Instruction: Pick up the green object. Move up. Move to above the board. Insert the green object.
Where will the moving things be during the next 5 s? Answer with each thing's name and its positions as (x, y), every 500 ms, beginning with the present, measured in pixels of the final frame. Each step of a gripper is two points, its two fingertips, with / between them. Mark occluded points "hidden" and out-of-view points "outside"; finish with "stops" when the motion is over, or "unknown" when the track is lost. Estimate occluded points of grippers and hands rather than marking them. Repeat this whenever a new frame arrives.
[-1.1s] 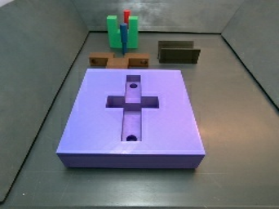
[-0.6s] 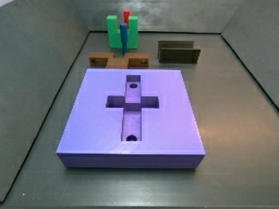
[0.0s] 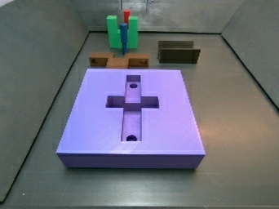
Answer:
green U-shaped block: (123, 33) (123, 33) (123, 33) (123, 33) (125, 32) (125, 32) (125, 32) (125, 24) hidden hidden hidden
gripper: (146, 9)/(121, 8) (146, 17)/(122, 15) (149, 26)/(125, 23) (148, 29)/(124, 26) (141, 28)/(131, 27) (141, 29)/(130, 28) (141, 28)/(130, 27) (141, 19)/(130, 18) outside outside outside

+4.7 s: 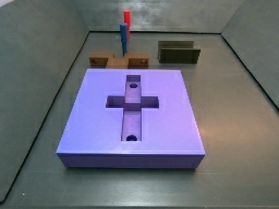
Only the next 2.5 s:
green U-shaped block: hidden hidden (111, 0) (122, 24) (131, 56) (129, 77)
gripper: outside outside outside (164, 4)/(137, 3) (163, 53)/(139, 53) (159, 74)/(137, 73)

